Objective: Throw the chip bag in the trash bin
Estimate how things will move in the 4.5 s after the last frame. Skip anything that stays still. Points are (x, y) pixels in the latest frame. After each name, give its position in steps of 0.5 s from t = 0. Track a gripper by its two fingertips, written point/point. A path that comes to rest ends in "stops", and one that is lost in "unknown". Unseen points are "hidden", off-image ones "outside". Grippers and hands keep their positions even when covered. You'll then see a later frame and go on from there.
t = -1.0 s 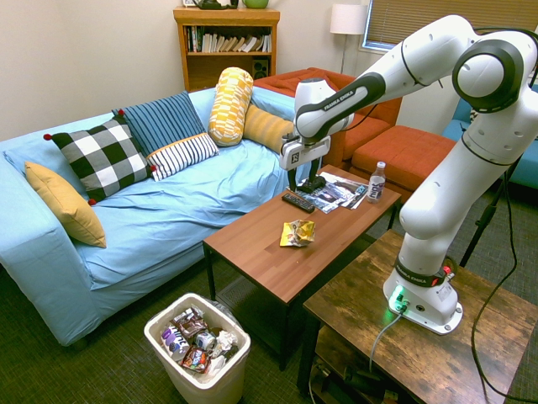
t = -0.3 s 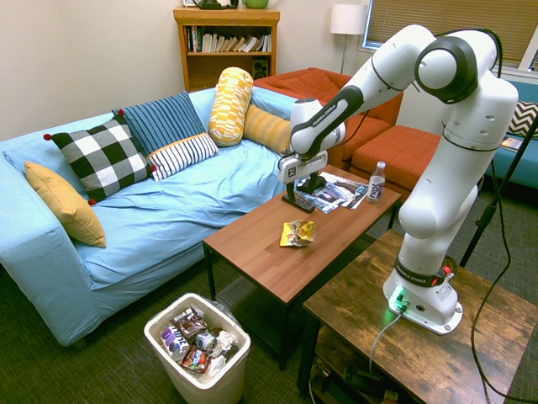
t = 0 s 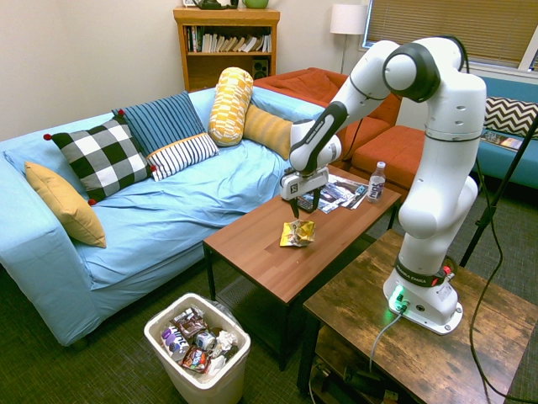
yellow chip bag: (298, 233) (298, 233) (298, 233) (301, 233) (297, 229) (273, 232) (234, 264) (211, 299) (207, 311) (204, 319)
robot gripper: (297, 218)/(314, 208) (298, 238)/(313, 225) (295, 239)/(313, 227) (299, 239)/(310, 230) (298, 234)/(301, 231) (275, 236)/(278, 234) (235, 269)/(238, 265) (209, 304)/(214, 297) (203, 317)/(213, 300) (199, 326)/(213, 303)

